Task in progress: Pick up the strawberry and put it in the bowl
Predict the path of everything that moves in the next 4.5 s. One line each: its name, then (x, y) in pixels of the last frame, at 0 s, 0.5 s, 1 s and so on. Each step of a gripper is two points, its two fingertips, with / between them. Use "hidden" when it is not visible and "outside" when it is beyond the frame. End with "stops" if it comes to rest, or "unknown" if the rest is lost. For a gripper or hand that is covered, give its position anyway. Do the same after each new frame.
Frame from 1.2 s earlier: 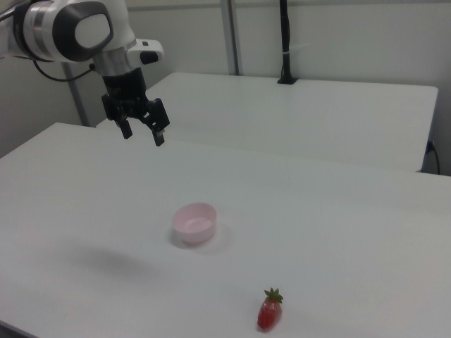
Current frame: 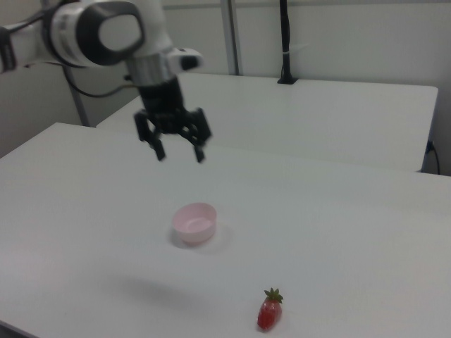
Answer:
red strawberry: (270, 311) (270, 311) (270, 311) (268, 309) (255, 292) (221, 244) (195, 211) (191, 220) stops
black two-finger gripper: (161, 159)/(201, 161) (194, 216)/(231, 221) (226, 273)/(262, 282) (251, 314)/(281, 323) (245, 297)/(263, 304) (214, 249)/(229, 256) (187, 207)/(203, 214) (174, 181)/(198, 194) (149, 154)/(176, 168) (122, 130)/(149, 142)

